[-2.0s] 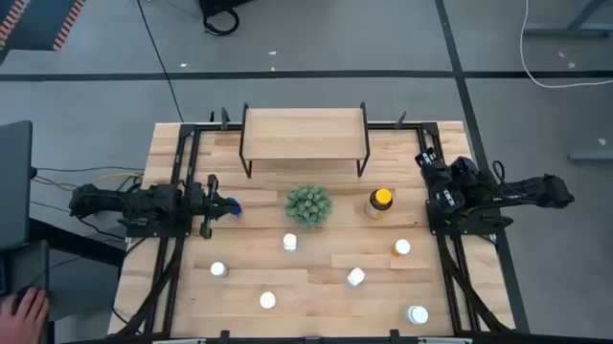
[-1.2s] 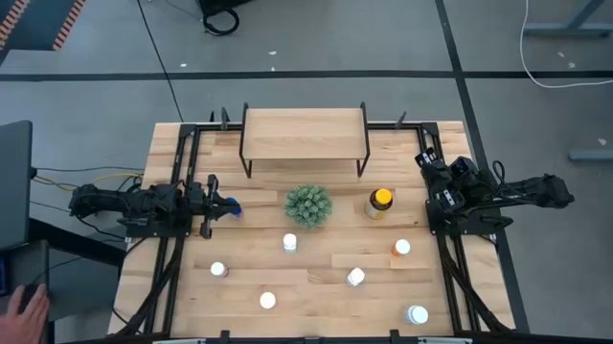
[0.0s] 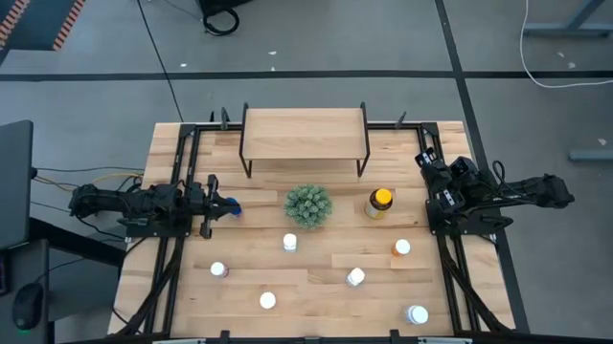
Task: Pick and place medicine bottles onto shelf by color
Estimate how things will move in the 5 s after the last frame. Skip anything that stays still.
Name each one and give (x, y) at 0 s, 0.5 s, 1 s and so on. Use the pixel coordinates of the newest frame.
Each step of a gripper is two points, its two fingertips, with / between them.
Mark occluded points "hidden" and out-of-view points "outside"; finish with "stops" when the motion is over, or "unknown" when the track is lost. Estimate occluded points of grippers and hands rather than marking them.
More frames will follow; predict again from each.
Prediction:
robot's left gripper: (240, 206)/(240, 208) (234, 198)/(234, 200) (222, 181)/(222, 183) (227, 142)/(227, 144) (248, 144)/(248, 145) (249, 139)/(249, 140) (250, 137)/(251, 143) (246, 150)/(252, 162) (249, 147)/(258, 155) (250, 149)/(258, 157) (251, 153)/(259, 160)
robot's right gripper: (422, 164)/(422, 164) (422, 164)/(422, 164) (424, 163)/(424, 163) (449, 120)/(449, 120) (399, 159)/(399, 159) (390, 151)/(390, 151) (348, 166)/(348, 165) (376, 193)/(384, 186) (379, 189)/(395, 179) (377, 201)/(393, 193) (375, 200)/(391, 193)

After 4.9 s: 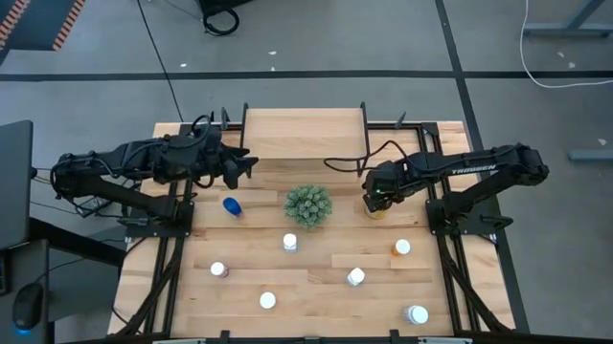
amber bottle with yellow cap: (379, 204) (379, 204) (370, 198) (360, 193) (346, 149) (343, 127) (346, 119) (350, 111) stops
robot's right gripper: (375, 201)/(392, 194) (374, 200)/(390, 193) (375, 199)/(387, 193) (362, 184)/(373, 178) (338, 150)/(348, 140) (347, 112)/(360, 105) (347, 102)/(359, 97) (346, 101)/(360, 96) (341, 96)/(357, 90) (354, 93)/(371, 88) (368, 97)/(385, 91)

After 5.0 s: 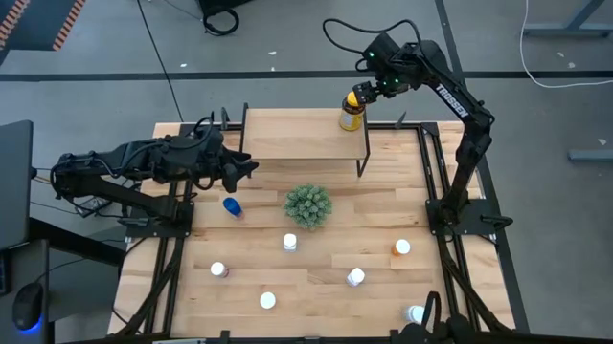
robot's left gripper: (252, 156)/(259, 164) (252, 157)/(259, 165) (252, 158)/(259, 166) (248, 163)/(255, 173) (236, 188)/(238, 202) (235, 197)/(231, 214) (240, 194)/(231, 208) (232, 195)/(223, 210) (228, 194)/(222, 210) (217, 199)/(231, 208) (220, 202)/(236, 208)
robot's right gripper: (368, 97)/(385, 91) (367, 105)/(384, 100) (361, 102)/(377, 97) (360, 108)/(376, 104) (347, 131)/(360, 123) (353, 126)/(367, 117) (353, 134)/(366, 123) stops

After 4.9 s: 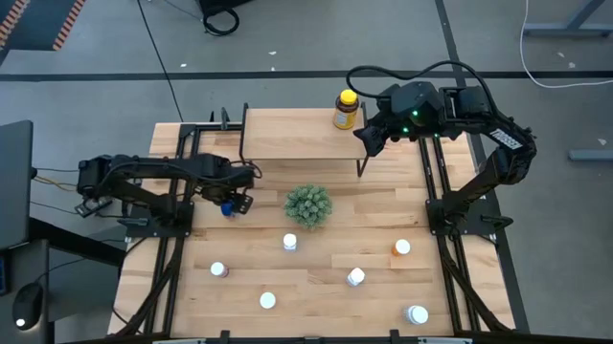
bottle with blue cap: (228, 207) (229, 208) (231, 209) (240, 202) (258, 163) (259, 129) (255, 115) stops
robot's left gripper: (221, 201)/(236, 208) (222, 203)/(237, 210) (227, 204)/(239, 211) (235, 202)/(244, 209) (253, 158)/(262, 165) (252, 120)/(262, 126) (250, 110)/(260, 117) (247, 106)/(258, 113) (248, 107)/(258, 114) (247, 105)/(260, 115) (248, 96)/(263, 107)

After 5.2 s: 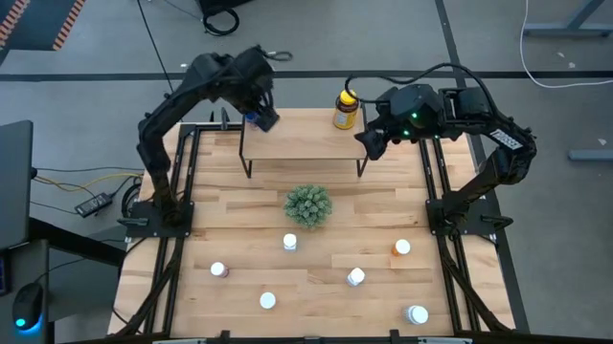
robot's left gripper: (258, 109)/(271, 122) (281, 154)/(286, 173) (285, 199)/(284, 213) (286, 234)/(282, 248) (291, 232)/(288, 253) (292, 228)/(290, 250) (293, 232)/(290, 254) (293, 233)/(291, 253) (292, 234)/(290, 253) (292, 237)/(291, 249) (287, 228)/(286, 240)
robot's right gripper: (355, 138)/(368, 126) (355, 171)/(368, 158) (354, 215)/(369, 206) (358, 230)/(374, 224) (357, 234)/(372, 226) stops

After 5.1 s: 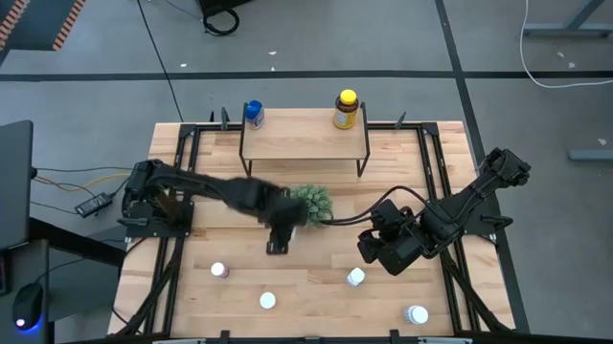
small white medicine bottle: (288, 230) (292, 158) (287, 114) (282, 114) (282, 114) (281, 115) (281, 115) (281, 115) (281, 115) hidden (281, 115)
robot's left gripper: (290, 220)/(290, 233) (289, 149)/(293, 161) (282, 104)/(288, 115) (280, 105)/(286, 116) (282, 105)/(287, 115) (280, 107)/(285, 117) (278, 104)/(284, 116) (280, 99)/(287, 112) (297, 108)/(305, 123) (308, 137)/(312, 153) (308, 162)/(309, 177)
robot's right gripper: (359, 237)/(373, 226) (358, 236)/(372, 226) (356, 237)/(371, 229) (356, 238)/(371, 232) (356, 238)/(371, 232) (356, 238)/(371, 232) (356, 238)/(371, 232) (356, 238)/(371, 232) (362, 251)/(375, 241) (356, 275)/(371, 259) (351, 281)/(368, 269)

